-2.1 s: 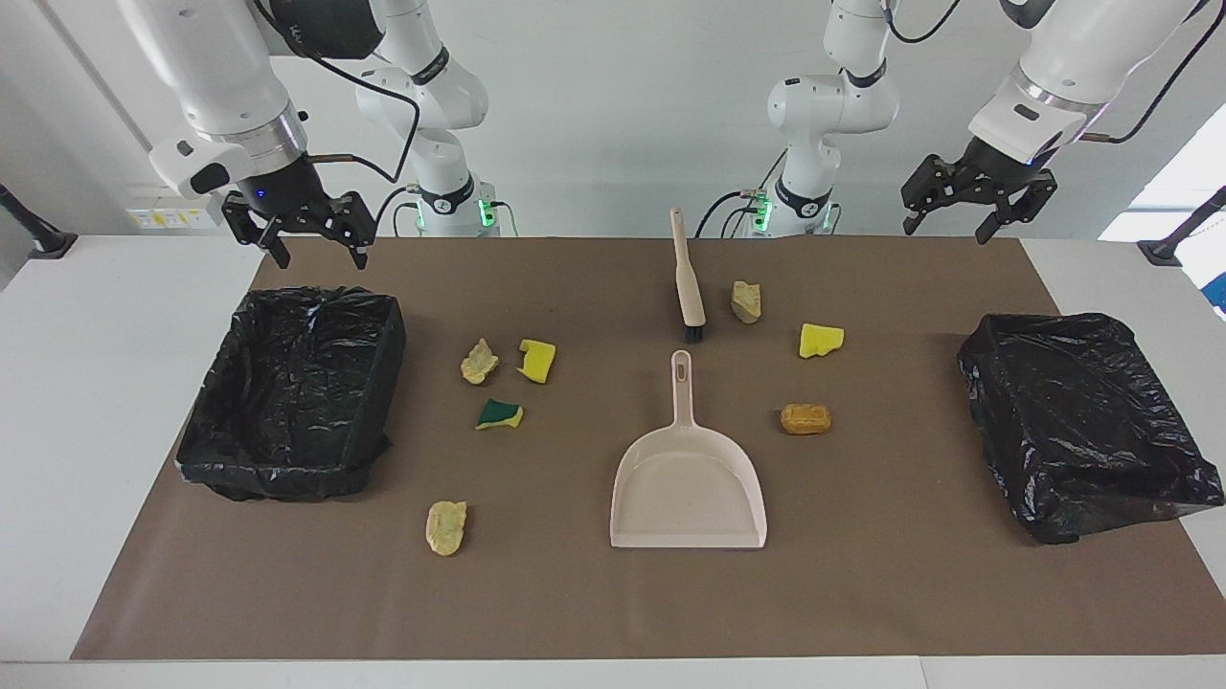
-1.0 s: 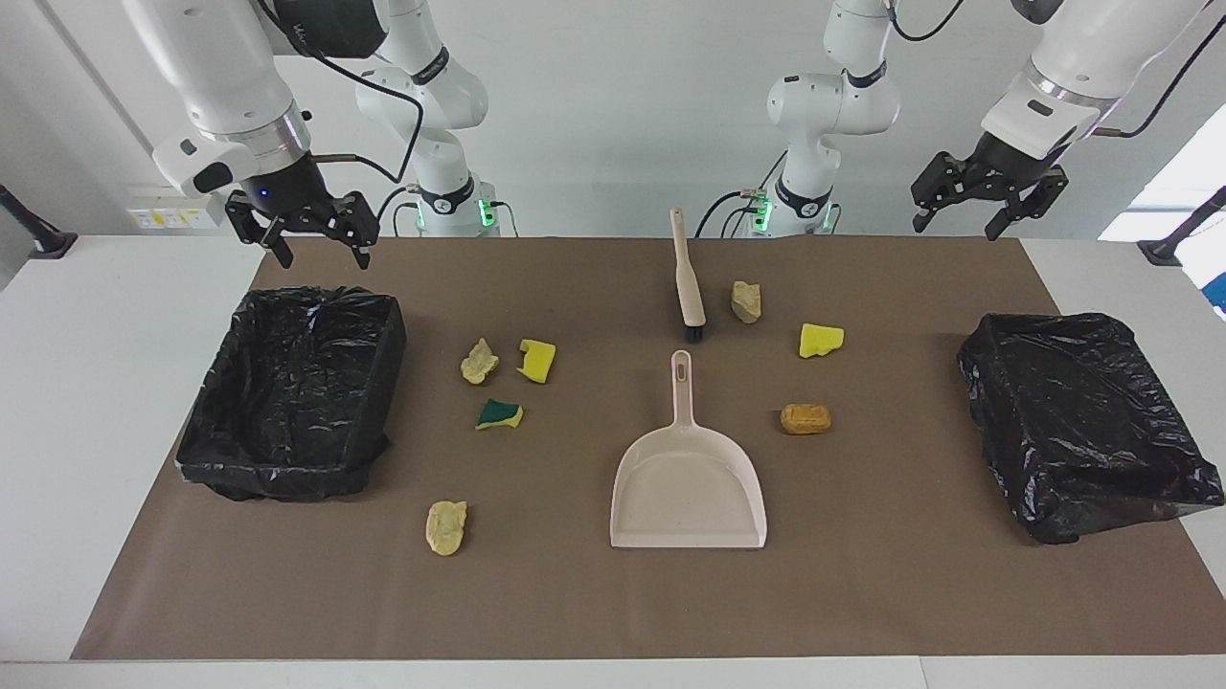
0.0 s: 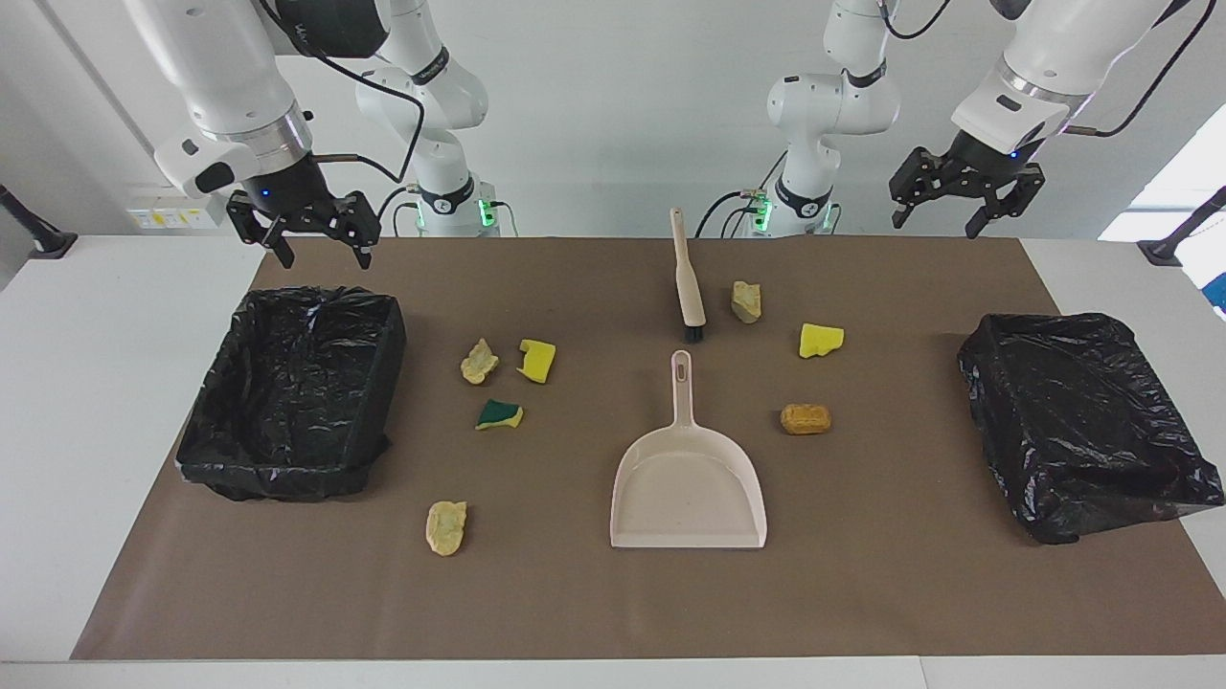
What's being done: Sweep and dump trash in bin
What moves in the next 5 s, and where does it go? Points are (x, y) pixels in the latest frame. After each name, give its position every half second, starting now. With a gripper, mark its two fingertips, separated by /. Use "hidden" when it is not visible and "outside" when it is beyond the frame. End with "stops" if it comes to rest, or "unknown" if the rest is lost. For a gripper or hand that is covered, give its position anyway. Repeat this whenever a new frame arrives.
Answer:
beige hand brush: (688, 281) (688, 281) (688, 281) (688, 281) (688, 281) (688, 281) (687, 281) (675, 285) (706, 273) (722, 270) (746, 284)
robot's left gripper: (900, 223)/(969, 232) (842, 213)/(906, 220) (738, 203)/(794, 203) (678, 215)/(727, 214) (666, 238)/(710, 238) (662, 246)/(705, 248) (671, 249)/(692, 251) (676, 246)/(688, 249) (720, 228)/(732, 233) (739, 232)/(750, 239) (760, 239)/(770, 246)
robot's right gripper: (293, 263)/(363, 264) (293, 263)/(364, 264) (293, 263)/(364, 264) (293, 263)/(364, 264) (293, 263)/(364, 264) (293, 263)/(364, 264) (293, 263)/(364, 264) (294, 264)/(365, 265) (304, 275)/(374, 275) (334, 302)/(403, 299) (416, 339)/(481, 337)

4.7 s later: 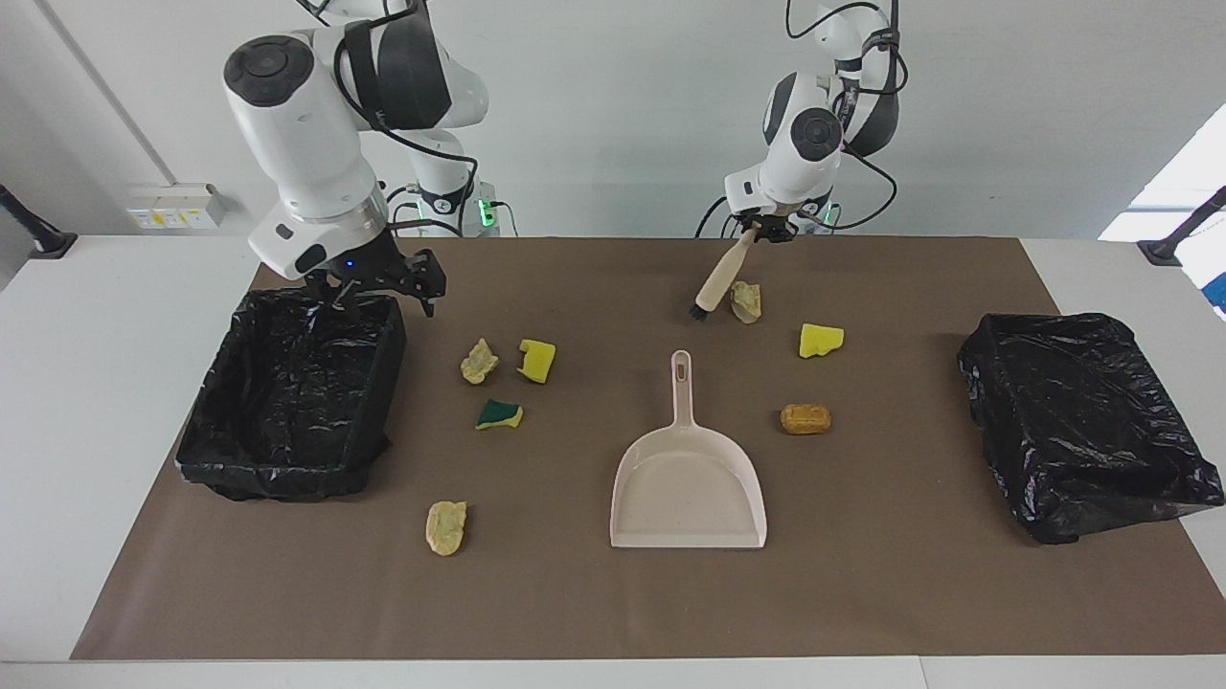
beige hand brush: (726, 270) (764, 296) (806, 348) (848, 358) (888, 338) (909, 324) (925, 323) (920, 316) (889, 315) (861, 316) (855, 327)
beige dustpan: (688, 475) (688, 475) (688, 475) (688, 475) (688, 475) (688, 475) (688, 475) (688, 478) (659, 484) (635, 484) (638, 459)
tan food chunk: (745, 300) (777, 322) (806, 352) (816, 363) (816, 364) (816, 364) (816, 364) (816, 364) (816, 364) (815, 364) (806, 366)
yellow-green sponge piece: (820, 341) (820, 341) (838, 345) (845, 346) (845, 346) (845, 346) (845, 346) (845, 346) (845, 346) (844, 347) (834, 354)
robot's left gripper: (745, 233)/(756, 240) (777, 260)/(788, 267) (828, 313)/(840, 321) (856, 310)/(870, 318) (883, 295)/(899, 297) (875, 286)/(889, 282) (884, 289)/(897, 285) (879, 285)/(892, 280) (860, 271)/(870, 264) (822, 293)/(833, 287) (817, 309)/(829, 305)
robot's right gripper: (359, 316)/(427, 312) (478, 353)/(540, 354) (584, 352)/(641, 357) (642, 366)/(697, 368) (653, 385)/(707, 384) (660, 394)/(707, 392) (667, 393)/(703, 392) (670, 394)/(688, 394) (618, 391)/(638, 389) (565, 400)/(583, 391) (541, 402)/(551, 387)

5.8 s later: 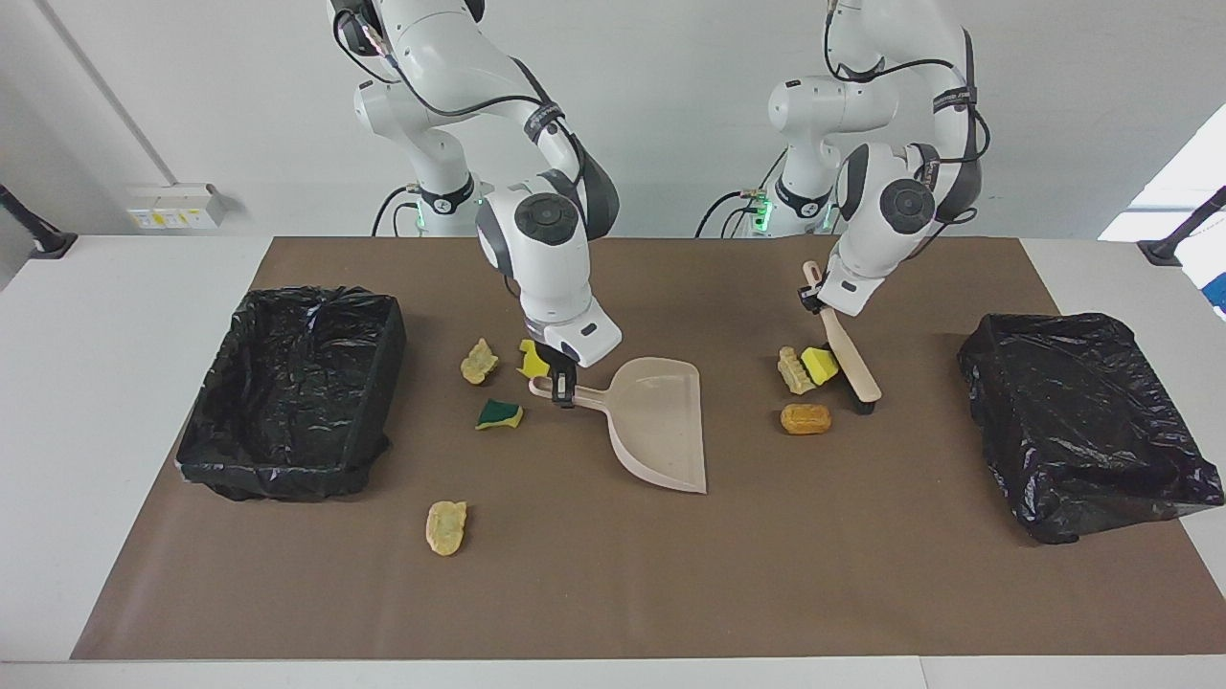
beige hand brush: (845, 346) (824, 366) (776, 378) (715, 365) (708, 358) (715, 313) (693, 273) (677, 264) stops
beige dustpan: (644, 419) (649, 401) (653, 398) (650, 398) (646, 396) (625, 400) (587, 403) (500, 403) (359, 393) (239, 362) (191, 315)
tan food chunk: (793, 369) (759, 382) (727, 377) (669, 362) (662, 369) (647, 385) (612, 386) (530, 386) (400, 377) (317, 367) (313, 373)
yellow-green sponge piece: (820, 364) (790, 380) (745, 385) (664, 364) (629, 383) (609, 400) (572, 401) (484, 398) (346, 386) (251, 361) (247, 334)
orange-brown nugget: (806, 417) (796, 419) (746, 422) (677, 416) (665, 419) (647, 424) (610, 428) (523, 429) (384, 420) (300, 408) (320, 408)
robot's left gripper: (815, 312)/(828, 308) (800, 333)/(814, 331) (759, 337)/(773, 337) (698, 321)/(712, 323) (694, 317)/(708, 318) (709, 269)/(723, 268) (670, 231)/(684, 229) (663, 233)/(675, 231) (665, 233)/(677, 232) (664, 239)/(677, 238) (654, 249)/(687, 249)
robot's right gripper: (567, 406)/(568, 391) (572, 400)/(571, 384) (576, 397)/(575, 381) (573, 398)/(572, 382) (567, 401)/(566, 384) (543, 409)/(543, 393) (499, 404)/(500, 386) (412, 398)/(417, 379) (236, 374)/(245, 356) (107, 338)/(116, 319) (85, 284)/(91, 263)

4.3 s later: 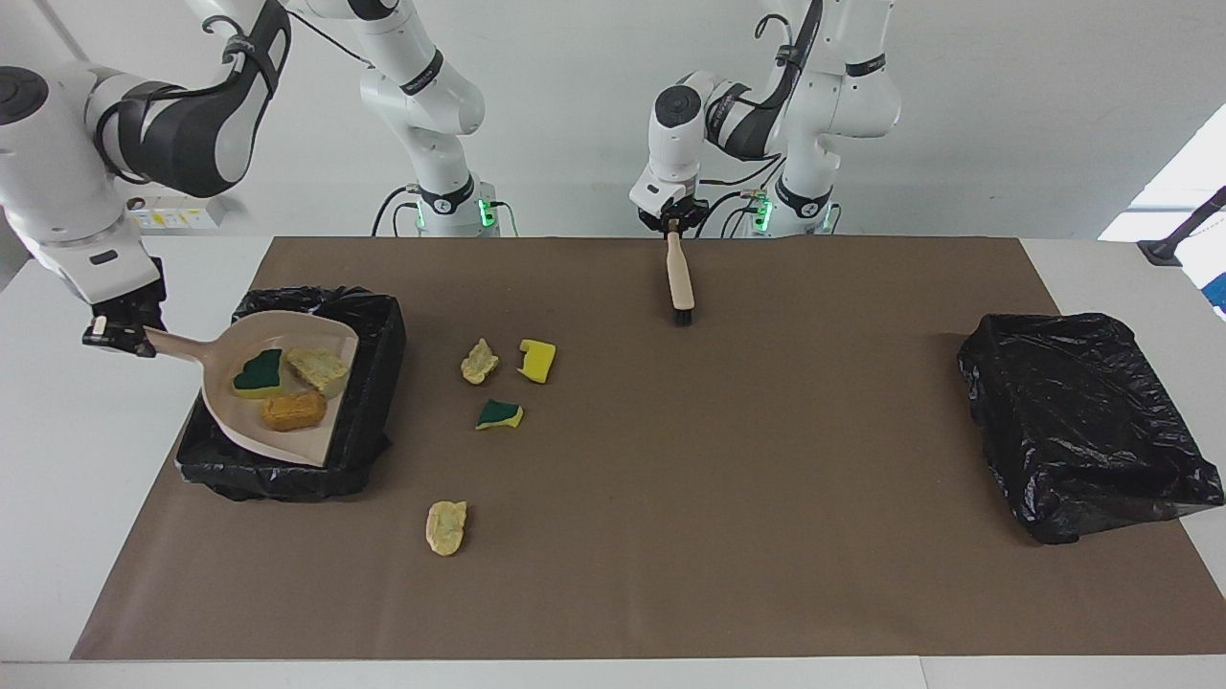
beige dustpan: (266, 381) (205, 338) (176, 285) (198, 294) (310, 336) (422, 386) (542, 426) (652, 438) (692, 447) stops
yellow-green sponge piece: (259, 373) (243, 346) (255, 320) (266, 354) (275, 352) stops
orange-brown nugget: (293, 410) (309, 406) (333, 411) stops
robot's left gripper: (664, 238)/(676, 237) (663, 244)/(681, 244) (656, 251)/(703, 252) (737, 252)/(796, 255) (857, 234)/(924, 240) (884, 216)/(954, 221) (879, 212)/(949, 217) (889, 213)/(959, 217) stops
robot's right gripper: (148, 353)/(158, 335) (89, 310)/(96, 289) (61, 242)/(68, 221) (75, 247)/(83, 226) (213, 285)/(225, 268) (338, 309)/(354, 295) (475, 353)/(493, 342) (609, 354)/(627, 348) (671, 368)/(689, 368) (670, 368)/(708, 367) (660, 309)/(714, 309)

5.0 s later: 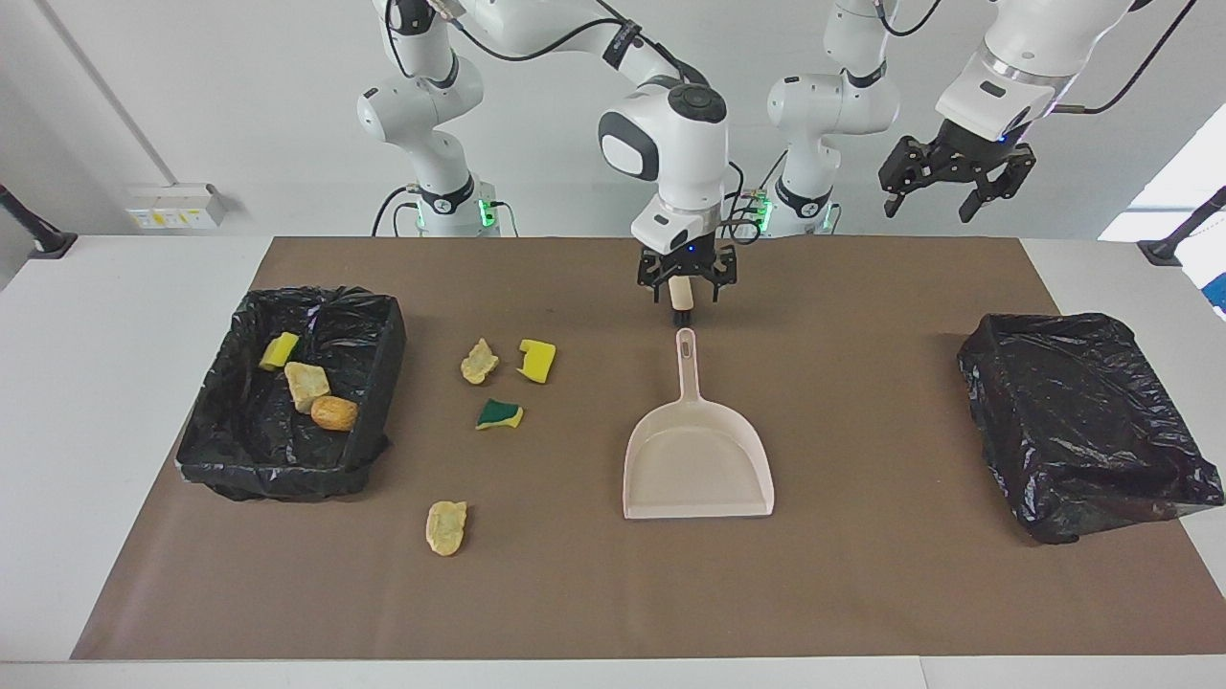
beige hand brush: (678, 268) (678, 268) (678, 268) (678, 268) (676, 265) (662, 270) (613, 280) (531, 311) (470, 346) (472, 359) (539, 364)
beige dustpan: (695, 450) (695, 450) (695, 450) (695, 450) (695, 450) (688, 451) (698, 433) (716, 397) (711, 371) (699, 358) (697, 358)
tan food chunk: (479, 360) (479, 360) (479, 360) (479, 360) (479, 360) (479, 360) (479, 360) (479, 360) (479, 360) (496, 360) (562, 359)
yellow sponge piece: (536, 360) (536, 360) (536, 360) (536, 360) (536, 360) (536, 360) (536, 360) (536, 360) (536, 360) (551, 360) (601, 360)
yellow-green sponge piece: (500, 413) (500, 413) (500, 413) (500, 413) (500, 413) (500, 413) (500, 413) (500, 413) (500, 413) (517, 415) (574, 422)
robot's left gripper: (894, 212)/(964, 216) (879, 218)/(949, 224) (739, 304)/(799, 310) (667, 363)/(720, 372) (665, 373)/(716, 380) (680, 382)/(698, 385) (724, 369)/(741, 378) (772, 342)/(784, 355) (762, 328)/(770, 343) (752, 323)/(758, 337) (750, 324)/(756, 338)
robot's right gripper: (659, 303)/(712, 302) (652, 242)/(701, 244) (650, 237)/(694, 237) (654, 240)/(683, 241) (665, 241)/(677, 241) (665, 242)/(677, 242) (611, 246)/(624, 247) (528, 273)/(542, 274) (450, 317)/(464, 316) (450, 324)/(463, 322) (522, 333)/(535, 333)

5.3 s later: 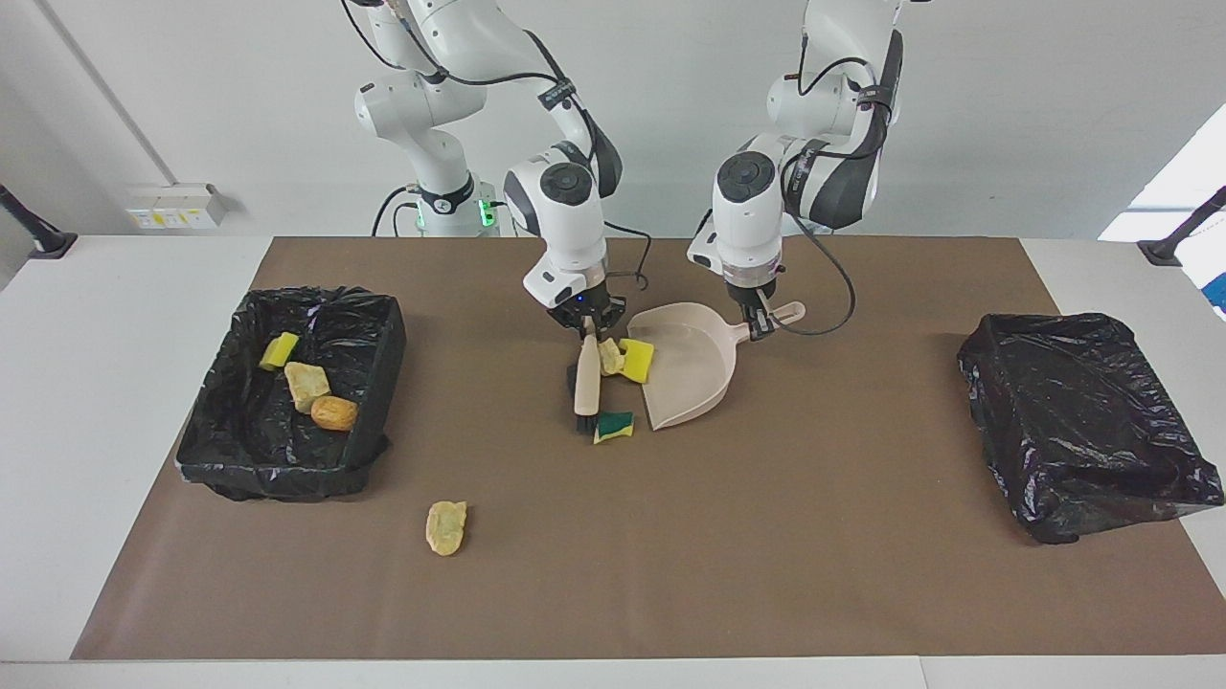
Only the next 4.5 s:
beige hand brush: (586, 367) (573, 370) (560, 372) (510, 401) (432, 468) (437, 503) (491, 491) (490, 486) (458, 537) (477, 555)
tan food chunk: (607, 358) (628, 354) (649, 351) (661, 348) stops
yellow sponge piece: (636, 360) (660, 363) (685, 367) (699, 369) stops
yellow-green sponge piece: (613, 427) (596, 435) (579, 443) (531, 476) (471, 537) (478, 572) (492, 581) (500, 576) (500, 576) (514, 572)
pale oval food piece: (446, 526) (446, 526) (446, 526) (446, 528) (442, 531) (450, 537) (499, 528) (537, 505) stops
robot's right gripper: (580, 338)/(593, 338) (632, 306)/(645, 304) (587, 303)/(601, 300) (482, 363)/(497, 361) (407, 425)/(423, 422) (403, 469)/(419, 465) (471, 452)/(485, 447) (462, 430)/(478, 425) (407, 499)/(424, 493) (443, 522)/(458, 516)

